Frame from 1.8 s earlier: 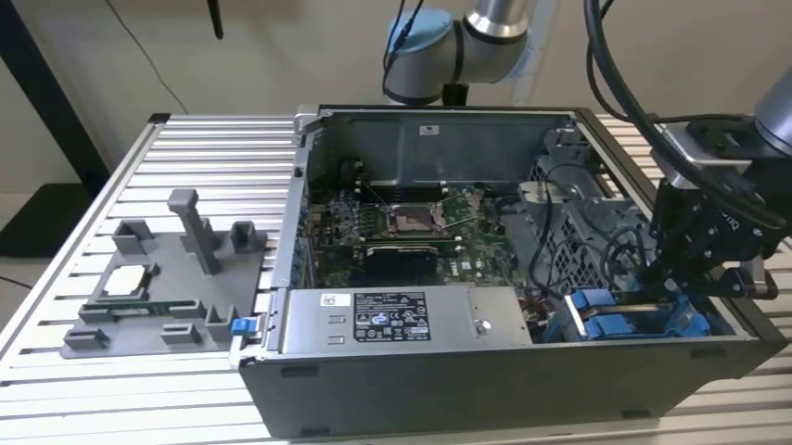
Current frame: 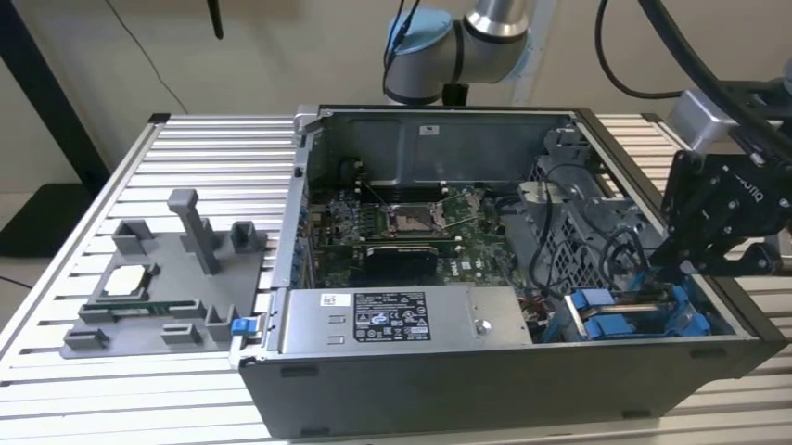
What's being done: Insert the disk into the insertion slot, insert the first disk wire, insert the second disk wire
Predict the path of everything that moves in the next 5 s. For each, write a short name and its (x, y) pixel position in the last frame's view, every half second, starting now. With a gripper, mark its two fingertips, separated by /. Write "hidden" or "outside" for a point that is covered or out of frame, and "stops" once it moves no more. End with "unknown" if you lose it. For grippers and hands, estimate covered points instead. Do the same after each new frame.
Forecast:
gripper: (653, 227)/(699, 303) (654, 224)/(702, 300) (655, 224)/(702, 300) (655, 223)/(703, 299) (658, 219)/(706, 295) (662, 212)/(712, 289) (668, 203)/(720, 279) (671, 198)/(724, 275) (671, 198)/(724, 275) (673, 198)/(726, 274) (677, 198)/(731, 274)

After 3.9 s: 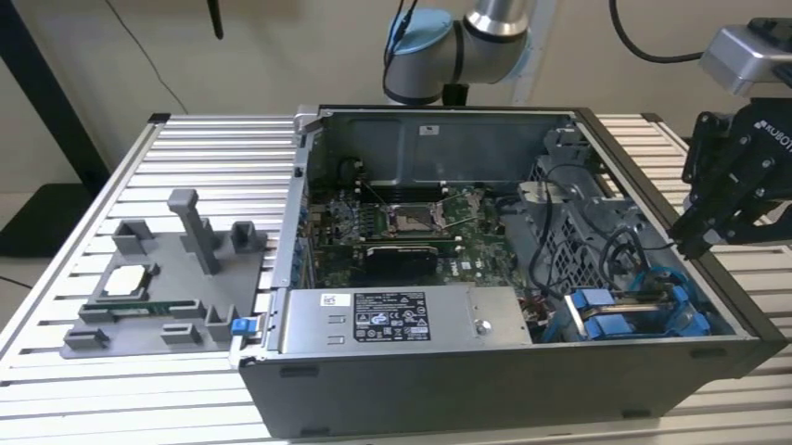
gripper: (671, 198)/(724, 275) (672, 198)/(726, 274) (676, 198)/(730, 274) (679, 197)/(734, 273) (682, 194)/(738, 270) (685, 194)/(741, 270) (685, 196)/(741, 273) (685, 197)/(741, 273) (682, 201)/(737, 277) stops

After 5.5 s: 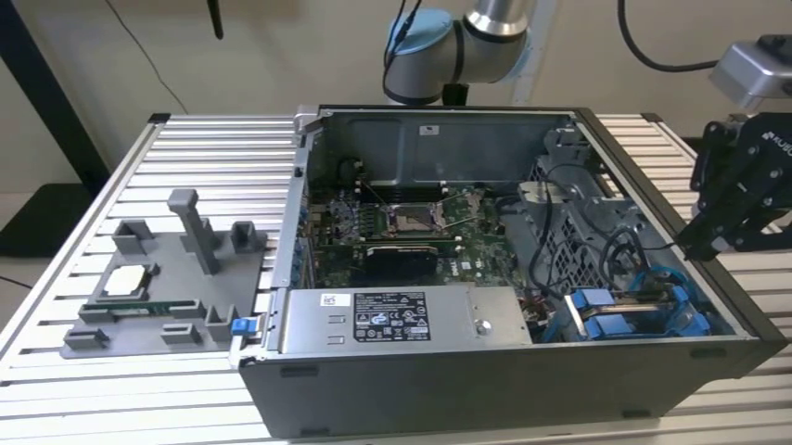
gripper: (679, 205)/(733, 281) (678, 207)/(730, 283) (678, 206)/(729, 282) (678, 204)/(729, 280) (678, 201)/(728, 278) (680, 202)/(730, 279) (681, 203)/(731, 280) (682, 204)/(733, 281) (685, 204)/(737, 282) (686, 205)/(738, 282) (700, 249)/(700, 249)

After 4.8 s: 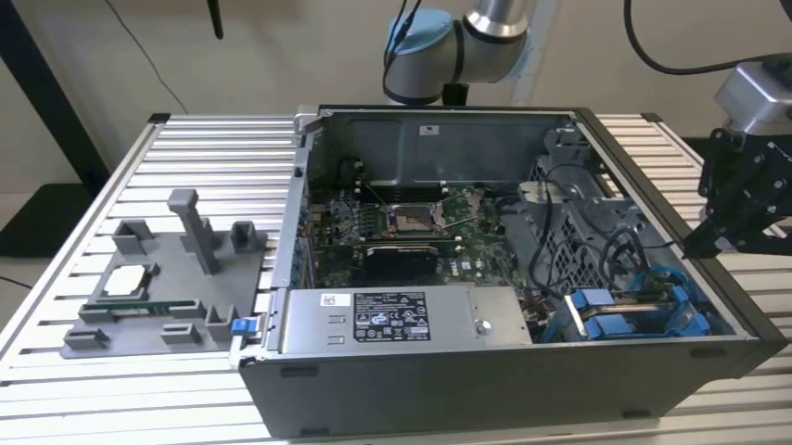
black disk wire: (639, 251) (639, 251) (637, 251) (632, 250) (628, 249) (623, 249) (616, 246) (608, 243) stops
gripper: (700, 249)/(700, 249) (699, 249)/(699, 249) (699, 249)/(699, 249) (696, 249)/(696, 249) (682, 247)/(682, 247) (668, 244)/(668, 244) (654, 239)/(654, 239) (638, 237)/(638, 237) (626, 237)/(626, 237) (626, 242)/(626, 242) (627, 245)/(627, 245)

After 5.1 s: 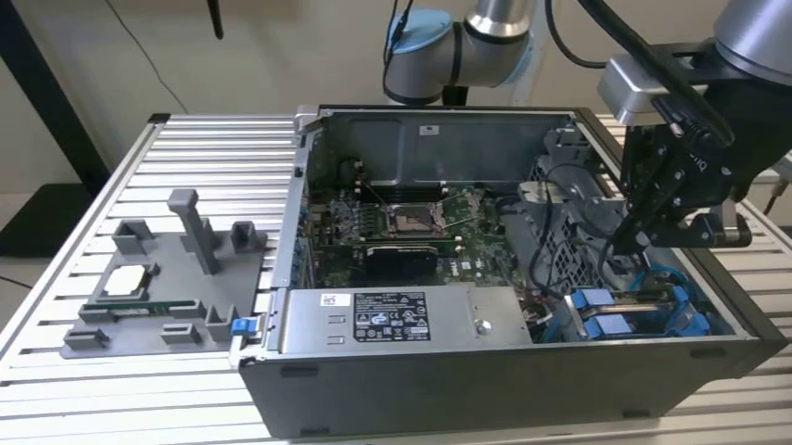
gripper: (626, 246)/(626, 246) (626, 252)/(626, 252) (624, 257)/(624, 257) (624, 258)/(624, 258) (624, 259)/(624, 259) (623, 260)/(623, 260) (621, 263)/(621, 263) (623, 266)/(623, 266) (627, 269)/(627, 269) (636, 271)/(636, 271) (641, 277)/(641, 277)

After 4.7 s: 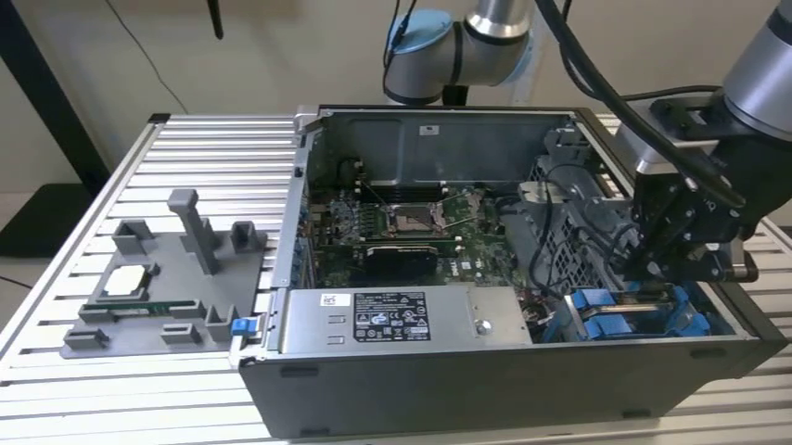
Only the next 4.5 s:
gripper: (639, 273)/(639, 273) (642, 280)/(642, 280) (642, 282)/(642, 282) (643, 284)/(643, 284) (642, 285)/(642, 285) (641, 287)/(641, 287) (639, 290)/(639, 290) (628, 244)/(669, 321) (638, 228)/(682, 305) (648, 212)/(695, 289)

